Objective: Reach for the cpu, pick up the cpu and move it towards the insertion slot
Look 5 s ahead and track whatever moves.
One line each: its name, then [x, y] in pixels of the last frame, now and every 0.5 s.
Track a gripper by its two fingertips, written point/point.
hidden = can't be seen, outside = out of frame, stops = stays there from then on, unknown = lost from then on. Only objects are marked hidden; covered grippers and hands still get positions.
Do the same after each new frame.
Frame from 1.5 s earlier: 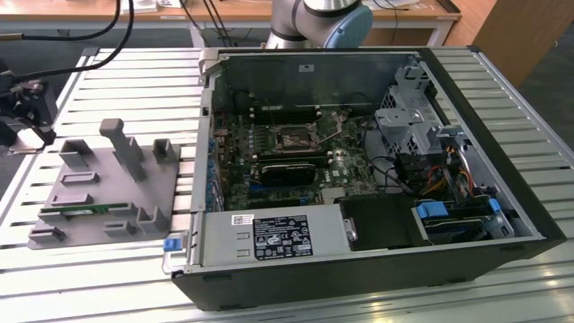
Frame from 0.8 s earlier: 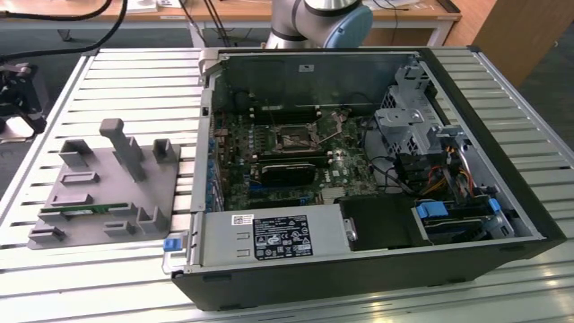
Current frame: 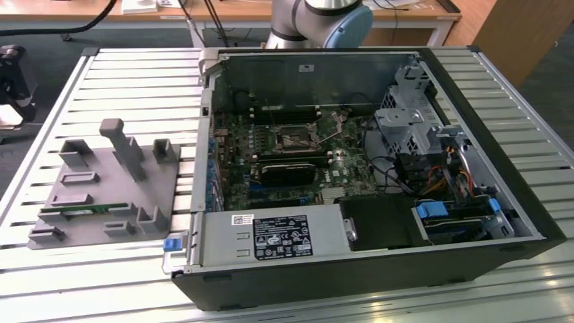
square silver CPU: [4, 117] hidden hidden hidden [0, 88] [4, 87] [10, 86] [20, 86] [28, 86] [37, 86] [44, 85]
gripper: [33, 114]/outside [24, 104]/outside [14, 92]/outside [8, 83]/outside [19, 83]/outside [29, 82]/outside [36, 82]/outside [47, 82]/[7, 83] [56, 82]/[17, 83] [64, 81]/[25, 82] [71, 81]/[32, 82]

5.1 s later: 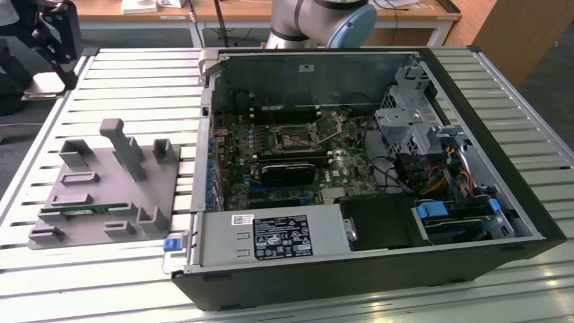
square silver CPU: [46, 85] [54, 85] [62, 85] [71, 85] [80, 84] [89, 84] [98, 83] [108, 83] [119, 83] [128, 83] [138, 83]
gripper: [73, 81]/[34, 82] [80, 81]/[42, 82] [88, 81]/[50, 82] [96, 81]/[57, 82] [104, 80]/[66, 81] [114, 80]/[76, 81] [123, 80]/[86, 81] [133, 80]/[96, 81] [143, 79]/[106, 80] [152, 79]/[115, 80] [161, 79]/[125, 80]

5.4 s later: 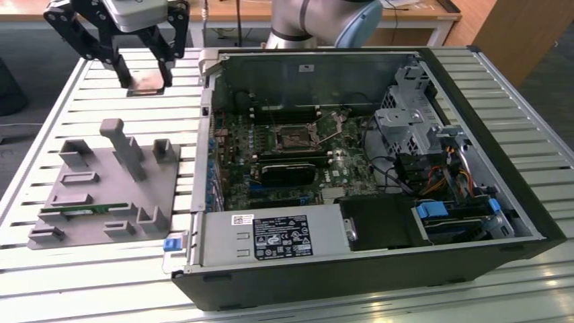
square silver CPU: [145, 83] [154, 82] [163, 82] [172, 82] [181, 81] [189, 81] [198, 81] [208, 80] [220, 78] [232, 75] [245, 72]
gripper: [169, 79]/[133, 80] [177, 78]/[142, 79] [186, 78]/[150, 79] [194, 78]/[159, 79] [202, 78]/[167, 79] [210, 78]/[176, 79] [218, 77]/[184, 78] [228, 77]/[194, 78] [238, 77]/[205, 78] [250, 75]/[217, 76] [261, 70]/[229, 70]

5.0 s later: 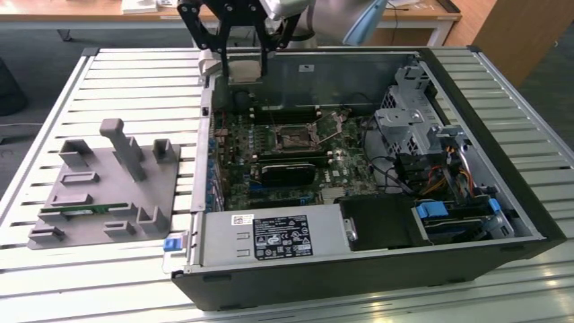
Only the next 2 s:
square silver CPU: [245, 72] [255, 68] [266, 64] [276, 61] [286, 57]
gripper: [261, 70]/[229, 70] [270, 64]/[239, 65] [278, 58]/[248, 59] [289, 54]/[259, 54] [301, 53]/[271, 54]

